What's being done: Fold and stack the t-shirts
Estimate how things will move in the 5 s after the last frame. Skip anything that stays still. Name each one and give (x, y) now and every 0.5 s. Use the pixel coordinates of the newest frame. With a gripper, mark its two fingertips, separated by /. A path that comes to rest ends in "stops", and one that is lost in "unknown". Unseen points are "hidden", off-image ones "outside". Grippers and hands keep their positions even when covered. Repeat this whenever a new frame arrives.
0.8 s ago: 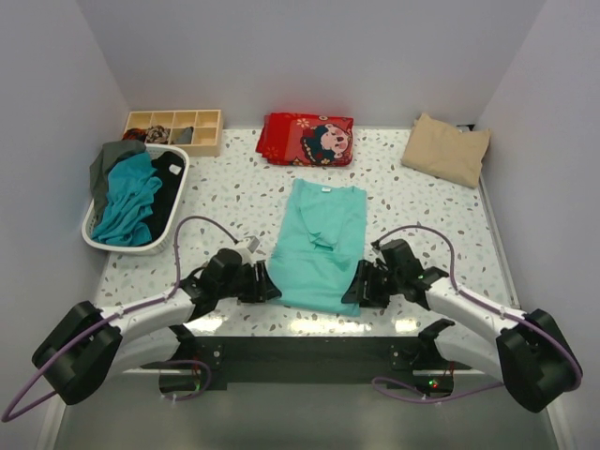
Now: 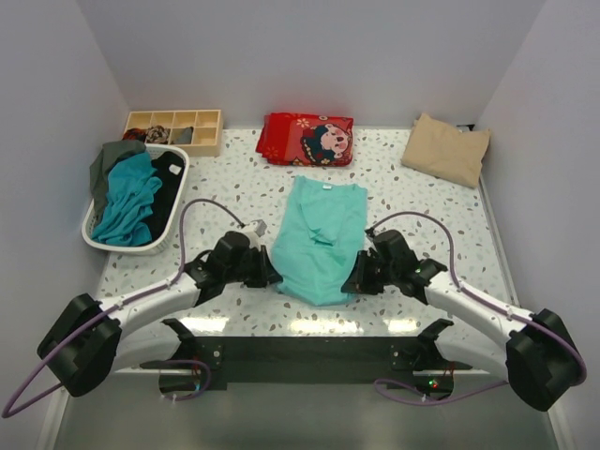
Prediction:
mint green t-shirt: (319, 241) (321, 229) (323, 208) (322, 190) (322, 188) (322, 188) (322, 189) (322, 199) (318, 221) (316, 235) (316, 235)
robot's left gripper: (281, 278)/(281, 278) (286, 258)/(286, 258) (289, 217)/(289, 217) (291, 147)/(311, 143) (272, 164)/(293, 159) (276, 174)/(296, 170) (284, 181)/(305, 180) (295, 196)/(298, 196) (284, 222)/(285, 222) (267, 225)/(289, 224) (284, 208)/(303, 208)
robot's right gripper: (342, 289)/(344, 290) (340, 257)/(343, 257) (354, 217)/(356, 217) (339, 158)/(362, 164) (344, 158)/(369, 163) (338, 184)/(358, 190) (337, 190)/(356, 195) (345, 200)/(346, 201) (356, 219)/(357, 219) (356, 221)/(372, 225) (342, 203)/(354, 207)

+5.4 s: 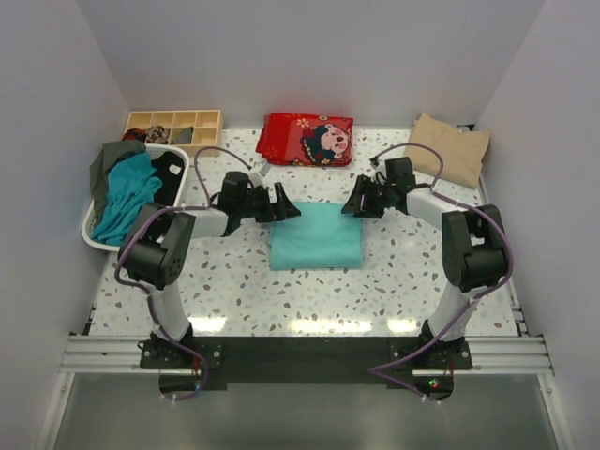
mint green t-shirt: (316, 235) (316, 235) (316, 235) (317, 235) (308, 238) (310, 233) (360, 167) (405, 149) (431, 155) stops
robot's left gripper: (281, 214)/(300, 213) (263, 208)/(286, 207) (265, 231)/(289, 232) (276, 238)/(299, 241) (280, 238)/(301, 241) (281, 237)/(303, 240) (277, 233)/(301, 236) (281, 236)/(304, 240) (285, 235)/(307, 238) stops
robot's right gripper: (343, 211)/(355, 214) (345, 208)/(360, 211) (351, 218)/(368, 221) (347, 236)/(364, 240) (323, 237)/(334, 241) (325, 238)/(326, 238) (375, 155)/(375, 155) (425, 137)/(426, 137) (463, 155)/(464, 155) (463, 149)/(482, 156) (462, 150)/(489, 163)

